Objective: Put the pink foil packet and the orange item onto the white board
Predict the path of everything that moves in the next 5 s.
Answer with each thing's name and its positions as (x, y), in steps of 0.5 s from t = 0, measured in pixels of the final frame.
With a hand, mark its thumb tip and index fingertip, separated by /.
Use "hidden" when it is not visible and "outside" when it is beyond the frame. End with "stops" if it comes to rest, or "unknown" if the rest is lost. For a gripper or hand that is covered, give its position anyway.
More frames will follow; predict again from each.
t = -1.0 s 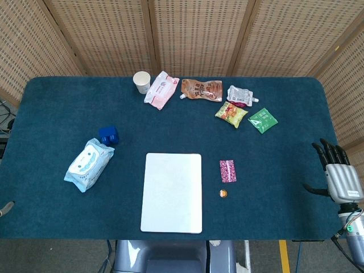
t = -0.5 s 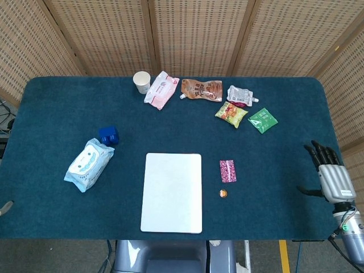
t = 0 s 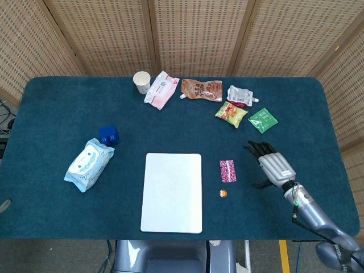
pink foil packet: (228, 171) (228, 171) (228, 171) (228, 172) (227, 172) (217, 174) (195, 182) (173, 186) stops
right robot hand: (252, 185)/(243, 147) (235, 184)/(228, 155) (233, 184)/(226, 157) (235, 185)/(228, 158) (235, 184)/(228, 159) (227, 183)/(219, 161) (204, 190)/(197, 170) (187, 198)/(175, 164) (202, 198)/(190, 171) (219, 200)/(208, 177) (225, 201)/(217, 183)

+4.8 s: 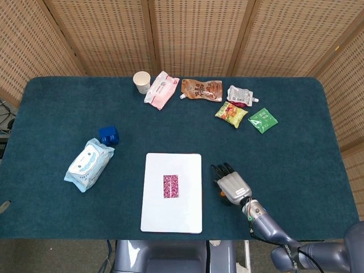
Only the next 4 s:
small round orange item: (223, 193) (223, 193) (223, 193) (222, 196) (211, 191) (188, 188) (177, 186) (172, 186) (173, 187)
left robot hand: (10, 201)/(0, 165) (11, 201)/(0, 165) (11, 201)/(0, 165) (11, 201)/(0, 165) (11, 201)/(0, 165) (8, 201)/(0, 165) (5, 201)/(0, 165) stops
right robot hand: (224, 201)/(216, 182) (226, 199)/(220, 186) (226, 199)/(222, 188) (224, 200)/(221, 191) (214, 196)/(210, 186) (191, 193)/(188, 183) (181, 192)/(177, 182) (178, 193)/(171, 179) (179, 194)/(170, 176)

